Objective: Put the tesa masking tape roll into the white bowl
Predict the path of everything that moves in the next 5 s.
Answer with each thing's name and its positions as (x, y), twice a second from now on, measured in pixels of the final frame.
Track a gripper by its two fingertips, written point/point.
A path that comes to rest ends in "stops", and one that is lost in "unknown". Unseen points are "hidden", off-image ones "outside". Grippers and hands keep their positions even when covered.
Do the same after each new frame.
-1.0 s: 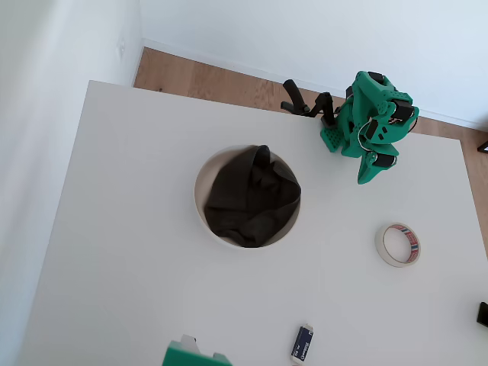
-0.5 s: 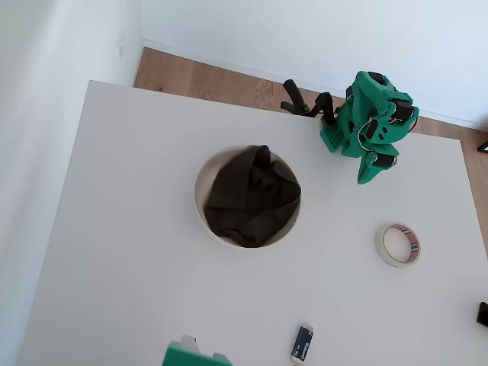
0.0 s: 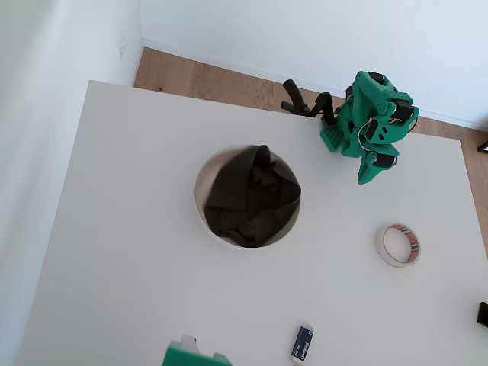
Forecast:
white masking tape roll: (398, 245) (398, 245) (398, 245) (398, 245) (398, 245) (398, 244) (402, 242) (411, 238) (420, 233) (386, 225) (324, 215)
gripper: (359, 184)/(359, 184) (365, 204)/(365, 204) (391, 228)/(394, 233) (397, 226)/(404, 239) (392, 224)/(397, 236) (394, 220)/(399, 232) (398, 218)/(401, 226) (400, 218)/(401, 221) (404, 220)/(405, 222) (406, 191)/(407, 193) (324, 180)/(323, 181)

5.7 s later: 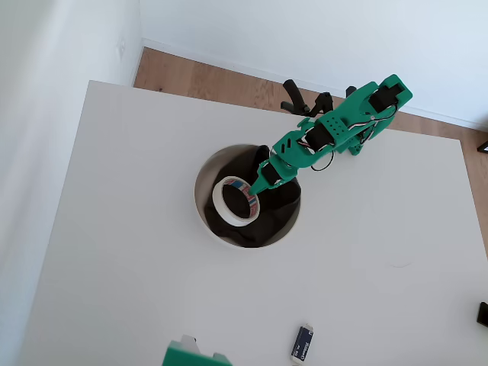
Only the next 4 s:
white masking tape roll: (236, 201) (225, 211) stops
gripper: (251, 195)/(249, 195) (247, 194)/(239, 196) (250, 192)/(250, 192) (362, 208)/(362, 208) (391, 181)/(391, 181) (371, 184)/(371, 184) (362, 184)/(362, 184) stops

